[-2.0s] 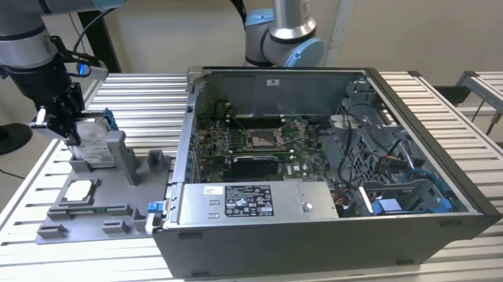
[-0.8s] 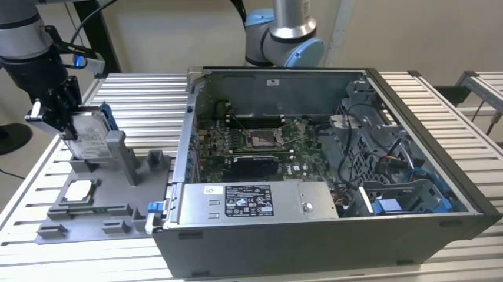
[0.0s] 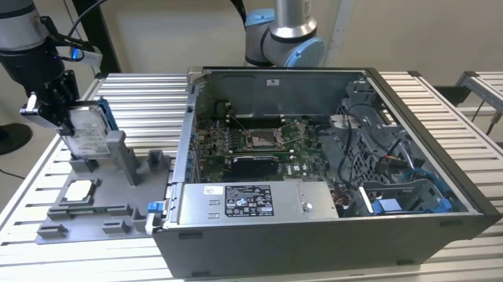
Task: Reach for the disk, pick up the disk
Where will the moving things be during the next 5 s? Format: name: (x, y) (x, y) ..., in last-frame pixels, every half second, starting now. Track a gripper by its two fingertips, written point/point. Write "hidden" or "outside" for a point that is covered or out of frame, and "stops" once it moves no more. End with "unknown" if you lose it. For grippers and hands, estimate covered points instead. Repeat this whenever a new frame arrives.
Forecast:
hard disk in blue caddy: (90, 132) (89, 129) (87, 126) (86, 123) (84, 120) (83, 117) (81, 113) (79, 110) (77, 107) (75, 103) (73, 100)
gripper: (73, 129)/(73, 129) (71, 126)/(71, 126) (69, 123)/(69, 123) (67, 120)/(67, 120) (65, 117)/(65, 117) (63, 114)/(63, 114) (62, 111)/(62, 111) (60, 107)/(60, 107) (58, 104)/(58, 104) (56, 101)/(56, 101) (54, 97)/(54, 97)

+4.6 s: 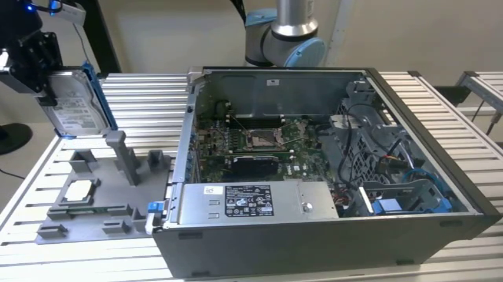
hard disk in blue caddy: (75, 103) (73, 99) (71, 96) (69, 93) (67, 89) (64, 86) (62, 83) (60, 79) (58, 76) (56, 72) (54, 68)
gripper: (55, 100)/(55, 100) (53, 97)/(53, 97) (51, 93)/(51, 93) (49, 90)/(49, 90) (47, 87)/(47, 87) (45, 83)/(45, 83) (43, 80)/(43, 80) (41, 76)/(41, 76) (38, 72)/(38, 72) (36, 68)/(36, 68) (34, 64)/(34, 64)

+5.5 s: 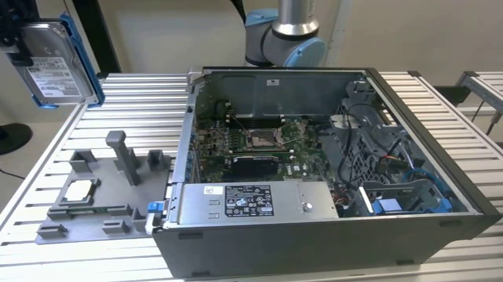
hard disk in blue caddy: (52, 65) (51, 63) (50, 61) (48, 57) (45, 51) (42, 46) (39, 40) (36, 35) (34, 30) (31, 25) (29, 21)
gripper: (32, 61)/(32, 61) (31, 60)/(31, 60) (30, 58)/(30, 58) (27, 54)/(27, 54) (24, 48)/(24, 48) (20, 42)/(20, 42) (17, 36)/(17, 36) (13, 30)/(13, 30) (10, 25)/(10, 25) (7, 20)/(7, 20) (4, 15)/(4, 15)

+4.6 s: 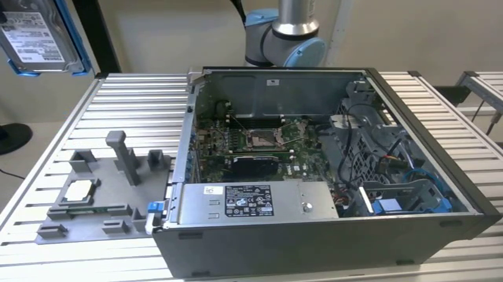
hard disk in blue caddy: (31, 24) (29, 20) (26, 16) (25, 14) (26, 14) (43, 15) (59, 16) (72, 16) (78, 17) (80, 17) (82, 17)
gripper: (6, 19)/(6, 19) (3, 14)/(3, 14) (0, 8)/(0, 8) outside outside (12, 6)/(12, 6) (36, 6)/(36, 6) (49, 6)/(49, 6) (56, 7)/(56, 7) stops

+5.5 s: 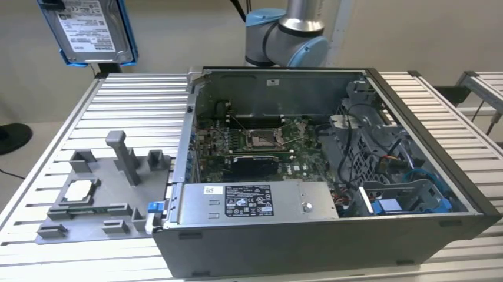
hard disk in blue caddy: (86, 17) (96, 17) (106, 17) (116, 18) (127, 18) (137, 18) (148, 18) (159, 19) (169, 19) (179, 19) (189, 19)
gripper: (64, 7)/(64, 7) (74, 7)/(74, 7) (85, 7)/(85, 7) (96, 7)/(96, 7) (108, 7)/(108, 7) (120, 8)/(120, 8) (132, 8)/(132, 8) (143, 8)/(143, 8) (153, 8)/(153, 8) (164, 9)/(164, 9) (174, 9)/(174, 9)

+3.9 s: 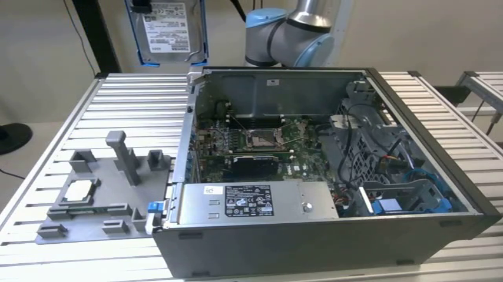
hard disk in blue caddy: (167, 19) (177, 19) (187, 19) (197, 19) (206, 20) (215, 20) (224, 20) (233, 20) (244, 21) (256, 22) (267, 22)
gripper: (151, 8)/(151, 8) (162, 9)/(162, 9) (172, 9)/(172, 9) (182, 9)/(182, 9) (193, 10)/(193, 10) (202, 10)/(202, 10) (212, 10)/(212, 10) (221, 11)/(221, 11) (230, 11)/(230, 11) (243, 12)/(243, 12) (256, 13)/(256, 13)

